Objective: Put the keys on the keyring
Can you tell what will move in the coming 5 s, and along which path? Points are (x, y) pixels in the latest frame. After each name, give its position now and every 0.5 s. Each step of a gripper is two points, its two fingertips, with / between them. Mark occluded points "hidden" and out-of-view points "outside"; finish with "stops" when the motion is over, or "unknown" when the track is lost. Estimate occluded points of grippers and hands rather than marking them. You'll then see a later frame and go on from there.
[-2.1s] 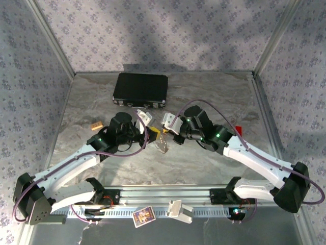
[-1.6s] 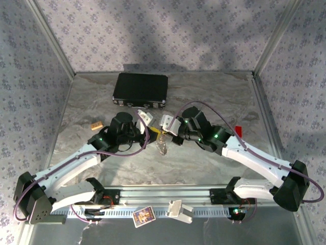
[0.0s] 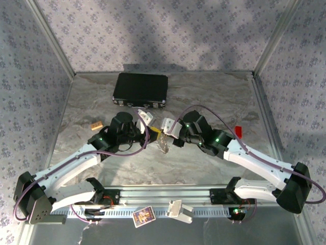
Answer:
metal keyring holder with rings: (162, 143) (161, 143) (161, 143) (162, 143) (162, 143) (162, 143) (162, 144) (163, 144) (162, 144) (161, 145) (165, 151)
key with red tag: (164, 135) (164, 135) (164, 135) (164, 135) (164, 135) (164, 135) (163, 137) (163, 138) (163, 139) (163, 141) (167, 144)
robot's left gripper: (160, 133)/(160, 133) (160, 133)/(160, 133) (160, 133)/(160, 133) (160, 133)/(160, 133) (160, 133)/(160, 133) (160, 133)/(160, 133) (160, 133)/(160, 133) (160, 134)/(161, 134) (161, 133)/(161, 133) (162, 134)/(162, 134) (164, 139)/(164, 139)
robot's right gripper: (165, 130)/(165, 130) (164, 131)/(164, 131) (164, 131)/(164, 131) (165, 130)/(165, 130) (164, 131)/(164, 131) (164, 129)/(164, 129) (164, 131)/(164, 131) (164, 134)/(164, 134) (163, 135)/(163, 135) (167, 140)/(169, 130) (170, 141)/(170, 136)

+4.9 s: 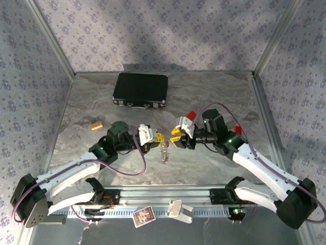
robot's right gripper: (171, 139)/(172, 133) (167, 140)/(168, 137) (168, 141)/(168, 141) (169, 142)/(169, 142) (169, 144)/(169, 140) (169, 146)/(170, 141) (168, 143)/(169, 140) (168, 143)/(168, 143) (168, 144)/(168, 144) (171, 146)/(172, 140) (172, 144)/(174, 138)

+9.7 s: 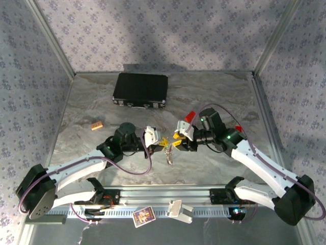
robot's right gripper: (173, 144)/(174, 138) (170, 143)/(171, 139) (171, 142)/(171, 142) (171, 145)/(171, 145) (173, 145)/(174, 139) (174, 143)/(176, 137) (174, 141)/(176, 139) (173, 141)/(174, 141) (172, 141)/(172, 141) (174, 140)/(178, 136) (173, 144)/(174, 139)

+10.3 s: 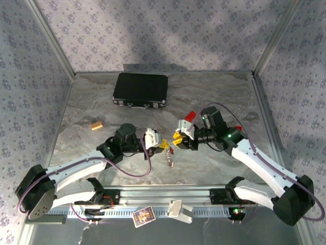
robot's right gripper: (173, 143)/(174, 138) (173, 147)/(174, 142) (172, 146)/(173, 144) (171, 146)/(171, 146) (172, 146)/(172, 141) (170, 145)/(170, 145) (171, 145)/(171, 145) (171, 146)/(171, 146) (173, 145)/(174, 140) (171, 146)/(172, 142) (171, 145)/(171, 145)

